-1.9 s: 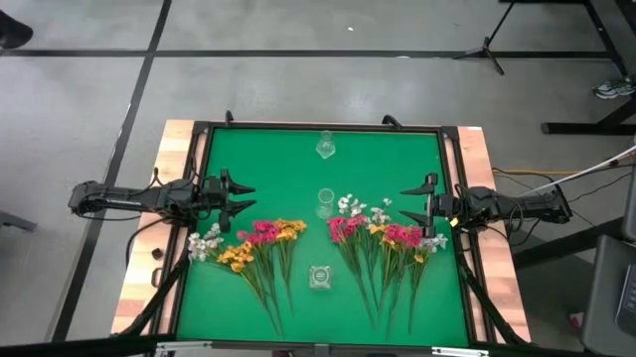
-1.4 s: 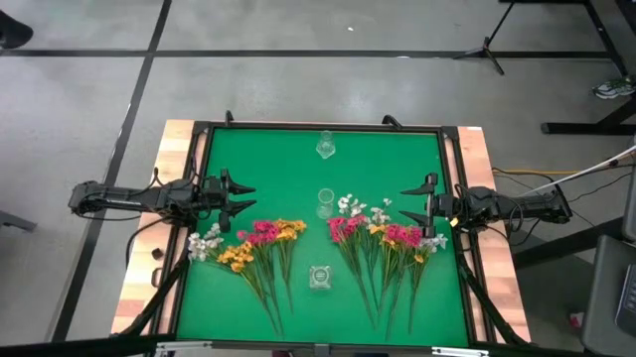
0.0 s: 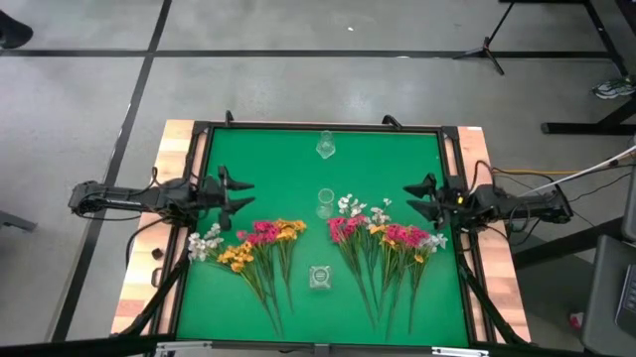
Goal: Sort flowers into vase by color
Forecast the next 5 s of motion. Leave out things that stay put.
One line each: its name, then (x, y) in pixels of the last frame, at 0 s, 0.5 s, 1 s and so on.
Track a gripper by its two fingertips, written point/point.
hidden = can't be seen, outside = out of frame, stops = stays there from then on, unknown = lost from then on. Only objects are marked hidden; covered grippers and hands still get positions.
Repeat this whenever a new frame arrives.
robot's left gripper: (254, 187)/(255, 197) (237, 171)/(235, 182) (235, 170)/(232, 180) (239, 172)/(237, 182) (242, 174)/(239, 183) (244, 175)/(242, 185) stops
robot's right gripper: (407, 201)/(403, 189) (405, 185)/(406, 168) (392, 225)/(400, 213) (369, 258)/(379, 247) (360, 289)/(368, 277) (355, 287)/(365, 273) (354, 284)/(365, 269) (356, 277)/(370, 263) (357, 276)/(367, 261) (359, 275)/(370, 263) (354, 278)/(365, 266)

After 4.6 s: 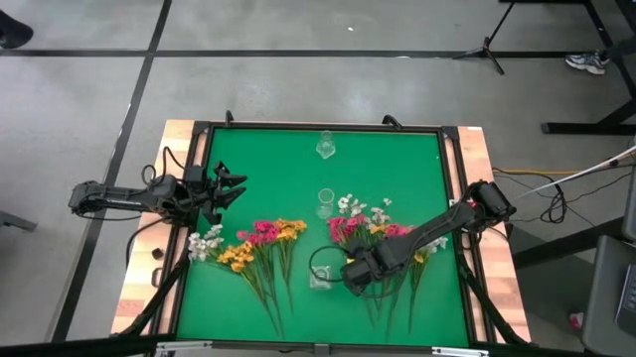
pink flower bunch: (349, 244) (349, 244) (347, 244) (341, 243) (339, 237) (335, 202) (329, 158) (336, 111) (383, 61) (381, 64) (340, 76)
robot's right gripper: (359, 276)/(371, 264) (355, 279)/(366, 268) (357, 278)/(366, 271) (360, 270)/(361, 270) (353, 266)/(353, 266) (344, 252)/(344, 251) (341, 191)/(341, 191) (374, 137)/(374, 137) (375, 102)/(375, 102) (354, 102)/(354, 101) (330, 105)/(330, 105)

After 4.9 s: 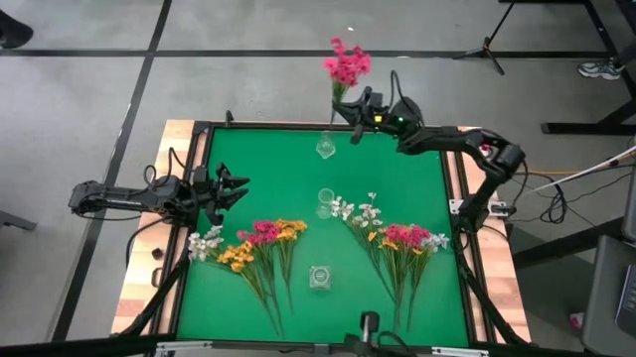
pink flower bunch: (344, 75) (334, 78) (332, 81) (330, 86) stops
robot's right gripper: (333, 105)/(333, 105) (329, 105)/(329, 105) (326, 109)/(326, 109) (326, 111)/(327, 109) (325, 120)/(328, 116) (321, 125)/(324, 119) (329, 130)/(334, 123) (365, 123)/(371, 116) (403, 172)/(411, 166) (394, 239)/(401, 234) (399, 274)/(409, 273)

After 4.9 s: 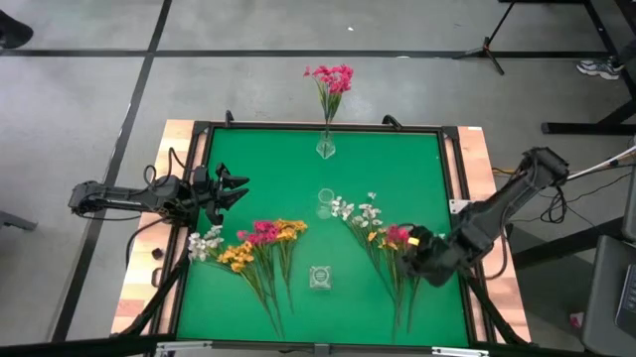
pink flower bunch: (403, 253) (403, 253) (403, 253) (403, 253) (401, 252) (399, 252) (397, 252) (395, 240) (395, 205) (396, 161) (385, 131)
white flower bunch: (422, 261) (422, 261) (422, 261) (422, 261) (420, 258) (418, 256) (416, 254) (414, 251) stops
robot's right gripper: (397, 271)/(408, 269) (397, 279)/(409, 278) (397, 277)/(409, 276) (402, 275)/(408, 274) (402, 275)/(405, 274) (401, 278)/(410, 274) (404, 276)/(407, 275) (402, 264)/(402, 264) (397, 235)/(397, 235) (386, 182)/(386, 182) (393, 139)/(393, 139)

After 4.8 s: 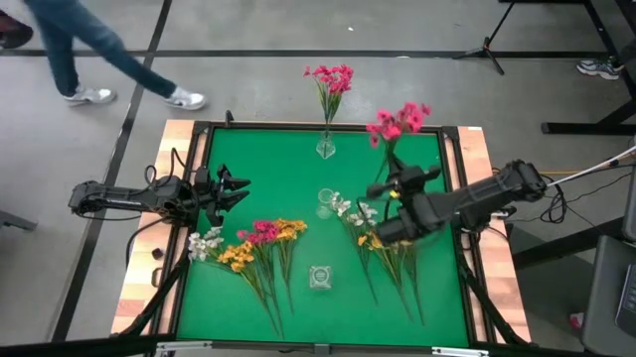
pink flower bunch: (396, 134) (369, 126) (341, 118) (336, 108) (365, 95) (355, 94) (351, 98) (348, 102) (349, 111) (351, 117) (351, 116)
robot's left gripper: (250, 183)/(249, 192) (251, 183)/(249, 192) (252, 184)/(250, 193) (252, 185)/(252, 194) (252, 183)/(251, 192) (252, 181)/(252, 190) (252, 181)/(252, 190) (252, 181)/(252, 190) (252, 181)/(252, 189) (251, 186)/(250, 196) (252, 203)/(248, 213)
robot's right gripper: (390, 152)/(390, 152) (398, 121)/(398, 121) (332, 109)/(332, 109) (346, 110)/(346, 110) (348, 104)/(348, 104) (345, 104)/(345, 104) (342, 110)/(342, 110) (341, 116)/(343, 113) (339, 123)/(345, 117) (347, 133)/(353, 126) (364, 145)/(370, 138)

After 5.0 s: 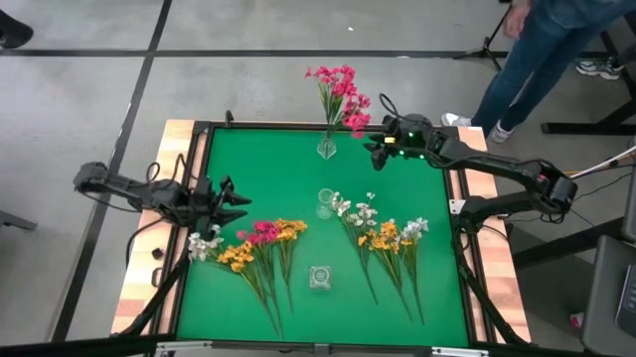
robot's left gripper: (252, 203)/(248, 213) (272, 237)/(270, 249) (278, 275)/(272, 287) (275, 280)/(267, 290) (278, 275)/(271, 284) (276, 278)/(269, 286) (277, 276)/(269, 284) (276, 276)/(271, 282) (280, 273)/(280, 274) stops
robot's right gripper: (364, 145)/(370, 138) (369, 148)/(375, 142) (370, 154)/(376, 148) (370, 154)/(376, 148) (370, 155)/(376, 148) (371, 156)/(376, 149) (371, 156)/(376, 149) (370, 157)/(376, 150) (372, 155)/(377, 149) (378, 151)/(383, 145) (381, 159)/(385, 153)

